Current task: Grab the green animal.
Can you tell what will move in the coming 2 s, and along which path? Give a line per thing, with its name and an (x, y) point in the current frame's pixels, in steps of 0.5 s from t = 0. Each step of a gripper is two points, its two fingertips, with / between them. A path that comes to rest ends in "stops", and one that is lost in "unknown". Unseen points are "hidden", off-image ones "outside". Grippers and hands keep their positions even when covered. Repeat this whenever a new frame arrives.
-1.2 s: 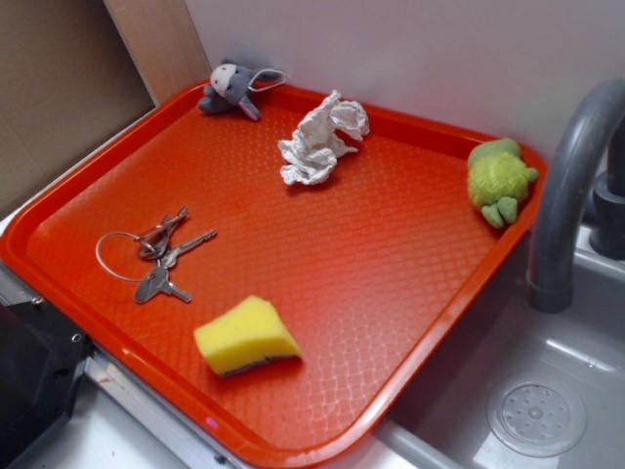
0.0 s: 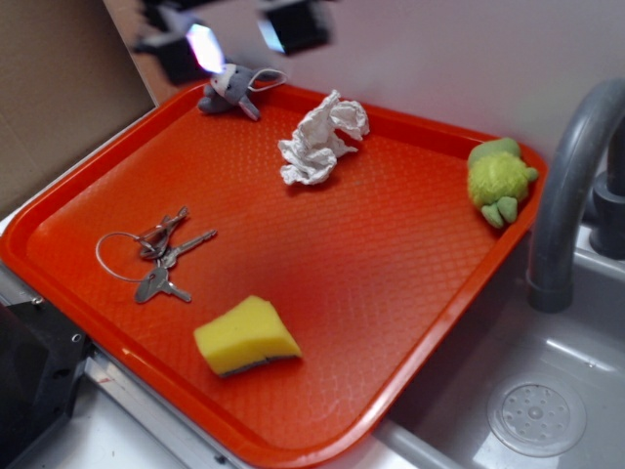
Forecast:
green plush animal: (500, 181) (502, 184) (505, 185) (498, 187) (489, 191)
black robot gripper: (203, 75)/(285, 53) (352, 148)/(436, 127) (448, 201)/(529, 184) (468, 206)/(531, 194) (467, 206)/(514, 200)

